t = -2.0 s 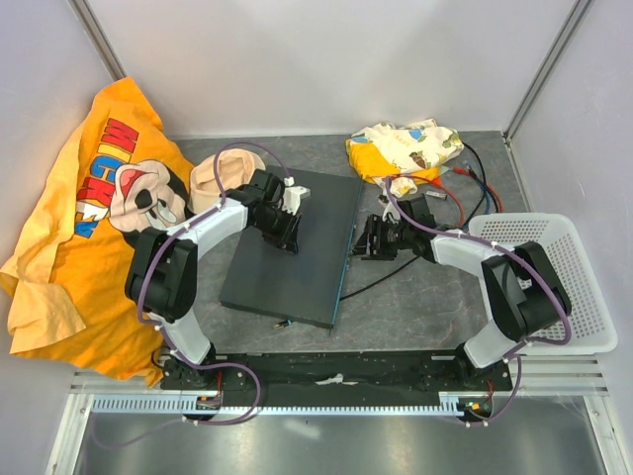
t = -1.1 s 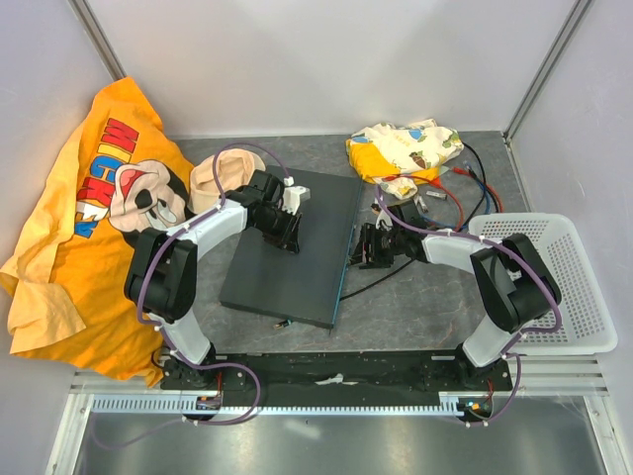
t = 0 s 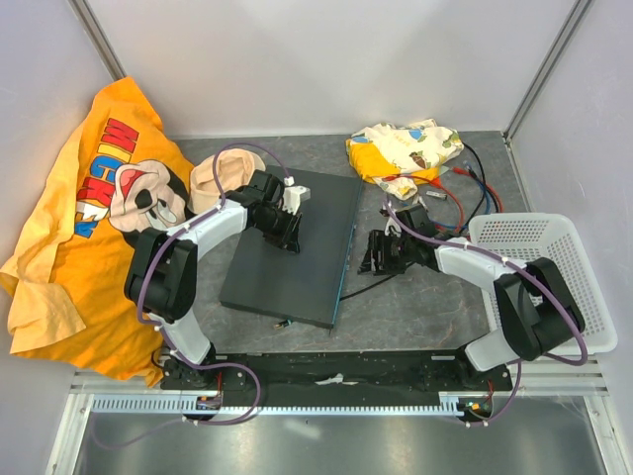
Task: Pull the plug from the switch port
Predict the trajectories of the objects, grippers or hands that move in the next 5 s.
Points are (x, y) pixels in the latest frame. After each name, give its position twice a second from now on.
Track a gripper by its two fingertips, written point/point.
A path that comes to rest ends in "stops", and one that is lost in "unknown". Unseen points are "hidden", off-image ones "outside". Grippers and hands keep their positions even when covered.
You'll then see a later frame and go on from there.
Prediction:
robot's right gripper: (359, 272)/(373, 272) (350, 268)/(363, 270) (349, 268)/(362, 269) (348, 268)/(361, 269) (351, 268)/(360, 268) (398, 256)/(405, 258) (354, 266)/(367, 265) (348, 271)/(357, 271) (347, 271)/(355, 271) (346, 270)/(350, 272) (345, 270)/(346, 270)

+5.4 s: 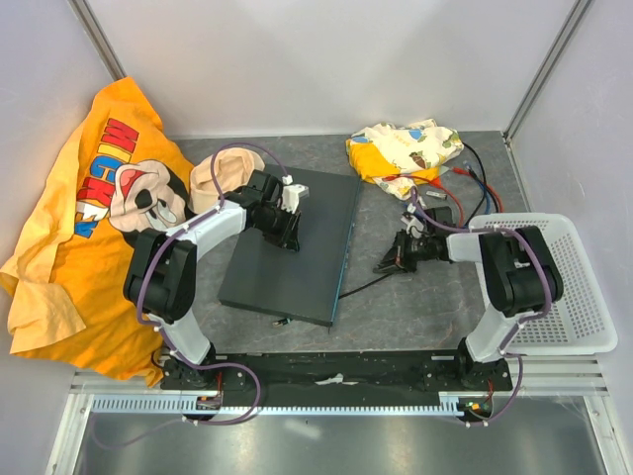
robot's right gripper: (374, 270)/(374, 270) (357, 249)/(365, 251) (346, 258)/(352, 262) (345, 267)/(350, 269) (350, 267)/(354, 270) (346, 266)/(350, 269) (345, 264)/(352, 268) (353, 264)/(360, 264) (371, 261)/(381, 260) (340, 267)/(347, 270) (339, 264)/(345, 267)

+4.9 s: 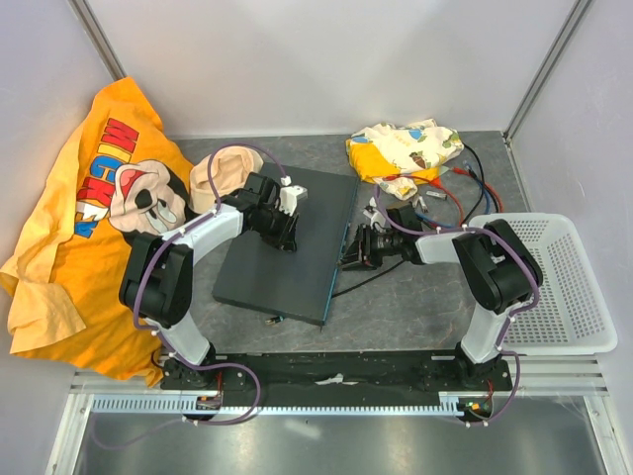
robot's right gripper: (338, 265)/(344, 268) (345, 265)/(350, 268) (340, 266)/(345, 269) (339, 266)/(346, 270) (336, 268)/(337, 268) (341, 267)/(341, 267) (409, 254)/(409, 254) (365, 251)/(370, 244) (355, 263)/(356, 250) (347, 262)/(347, 250) (347, 260)/(347, 248)

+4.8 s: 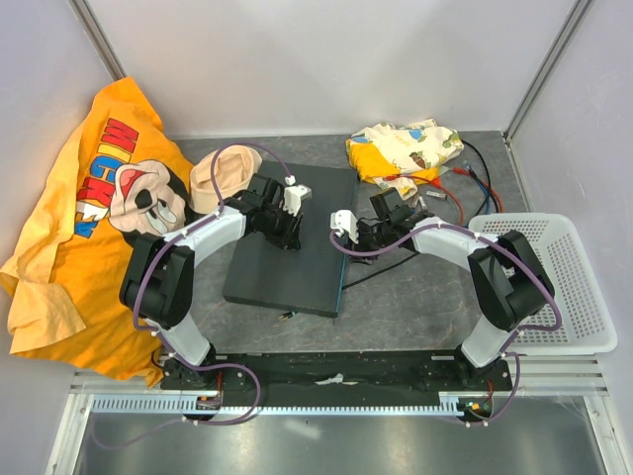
small silver plug: (347, 256) (347, 256) (347, 256) (347, 256) (347, 256) (348, 256) (353, 257) (383, 243) hidden (422, 202) (422, 203)
robot's left gripper: (297, 246)/(299, 247) (297, 246)/(299, 247) (296, 246)/(299, 247) (296, 246)/(299, 247) (296, 245)/(299, 247) (297, 246)/(299, 247) (299, 245)/(301, 247) (299, 245)/(302, 247) (292, 247)/(295, 249) (277, 233)/(282, 237) (269, 143)/(294, 159)
robot's right gripper: (347, 261)/(347, 249) (347, 260)/(347, 249) (349, 264)/(349, 252) (350, 271)/(351, 257) (346, 262)/(347, 257) (350, 258)/(350, 258) (358, 259)/(358, 259) (402, 266)/(402, 266) (425, 201)/(425, 201) (414, 199)/(440, 191) (375, 148)/(405, 138)

